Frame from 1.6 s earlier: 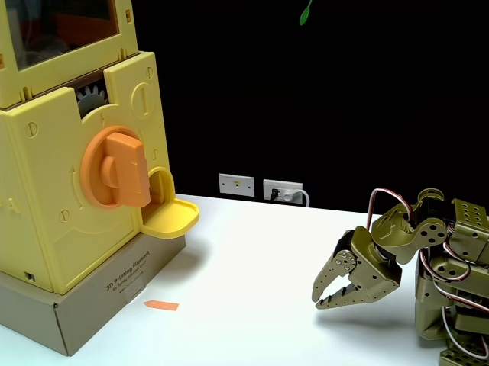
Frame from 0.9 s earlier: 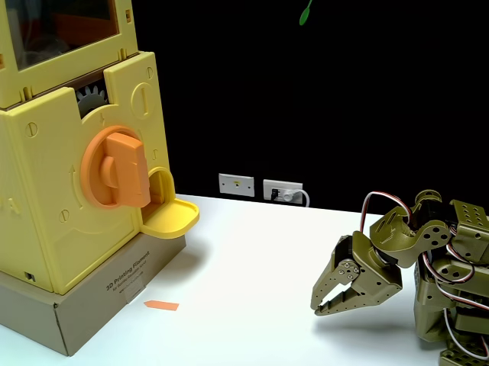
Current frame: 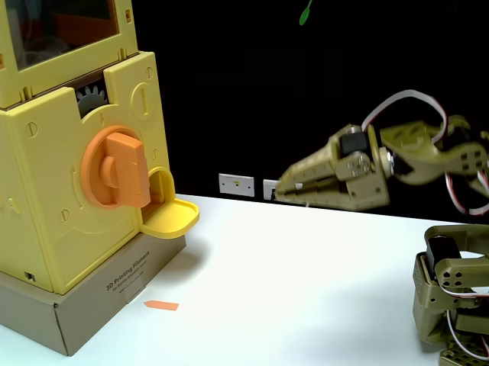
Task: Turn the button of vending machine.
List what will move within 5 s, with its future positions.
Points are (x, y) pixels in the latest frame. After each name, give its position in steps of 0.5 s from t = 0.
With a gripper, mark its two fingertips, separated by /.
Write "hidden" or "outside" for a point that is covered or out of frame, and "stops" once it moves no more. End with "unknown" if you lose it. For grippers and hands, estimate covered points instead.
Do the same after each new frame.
gripper: (272, 196)/(272, 196) (246, 195)/(246, 195) (204, 210)/(200, 214) (180, 190)/(165, 205) (154, 172)/(129, 182) (134, 166)/(113, 174) (133, 167)/(119, 173) (134, 166)/(126, 169) (136, 159)/(125, 162) (139, 160)/(134, 161) (137, 161)/(133, 160)

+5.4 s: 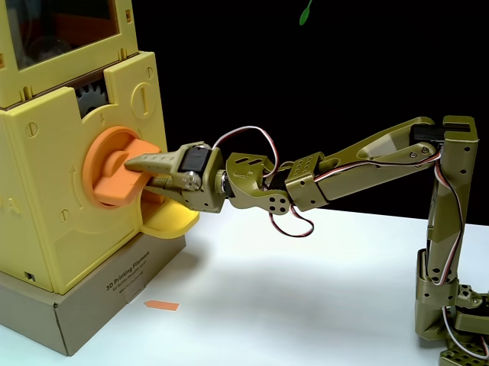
gripper: (132, 166)/(131, 159) (128, 168)/(132, 160) (130, 163)/(134, 159) (130, 156)/(138, 148) (162, 182)/(171, 145) (197, 190)/(176, 171) (171, 175)/(146, 179) (145, 167)/(123, 170) (138, 165)/(122, 167) (137, 162)/(132, 163) (136, 162)/(131, 162)

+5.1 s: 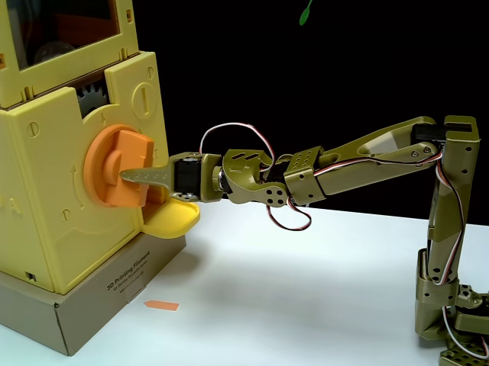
gripper: (136, 162)/(131, 161) (132, 167)/(131, 159) (131, 162)/(134, 155) (132, 156)/(136, 154) (133, 155)/(138, 153) (132, 155)/(141, 150) (156, 158)/(170, 146) (205, 184)/(205, 151) (250, 232)/(245, 221) (292, 280)/(292, 279) (305, 310)/(305, 310)

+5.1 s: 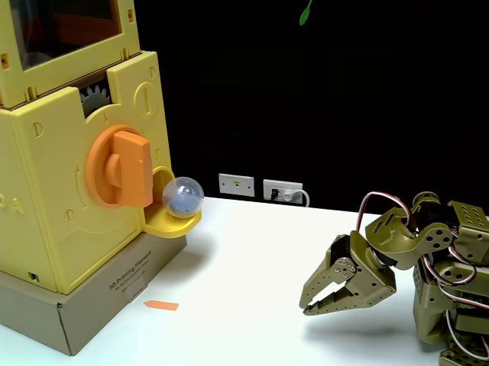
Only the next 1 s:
gripper: (306, 311)/(305, 311) (318, 321)/(318, 321) (316, 321)/(316, 321)

